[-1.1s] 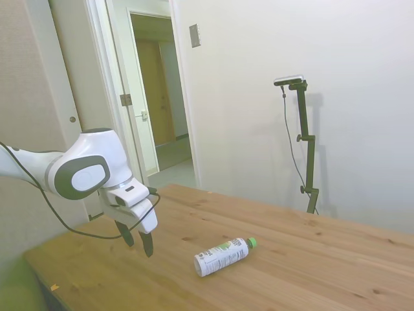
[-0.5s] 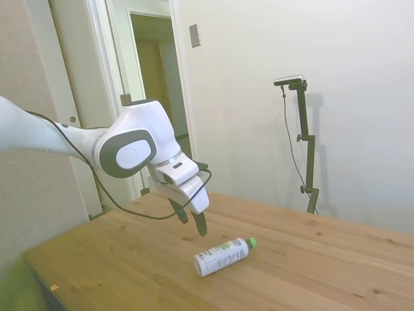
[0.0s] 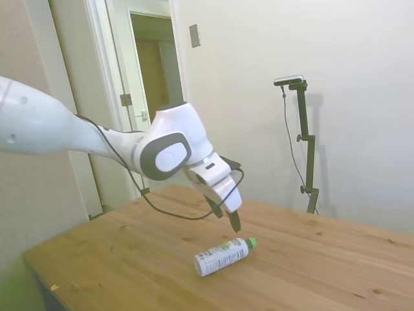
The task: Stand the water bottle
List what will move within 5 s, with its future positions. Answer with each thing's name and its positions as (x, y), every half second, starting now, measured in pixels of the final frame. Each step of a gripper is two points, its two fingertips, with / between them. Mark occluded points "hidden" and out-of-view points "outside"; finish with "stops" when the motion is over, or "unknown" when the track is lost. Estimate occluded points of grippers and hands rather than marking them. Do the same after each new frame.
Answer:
white-labeled water bottle with green cap: (224, 256) (224, 256) (224, 256) (225, 256) (224, 257) (226, 253) (249, 226) (265, 205) (260, 200) (254, 206) (255, 208)
gripper: (238, 228)/(222, 216) (259, 237)/(243, 225) (261, 249)/(246, 238) (260, 252)/(245, 240) (254, 251)/(246, 244) (252, 249)/(248, 245) (271, 202)/(268, 199) (275, 182)/(273, 179) (262, 174)/(260, 172) (254, 185)/(252, 183) (256, 187)/(254, 184)

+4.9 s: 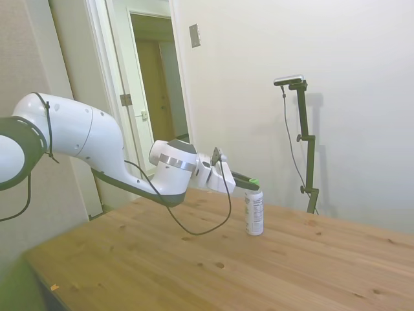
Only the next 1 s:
gripper: (255, 187)/(254, 184) (257, 186)/(254, 180) (245, 174)/(239, 166)

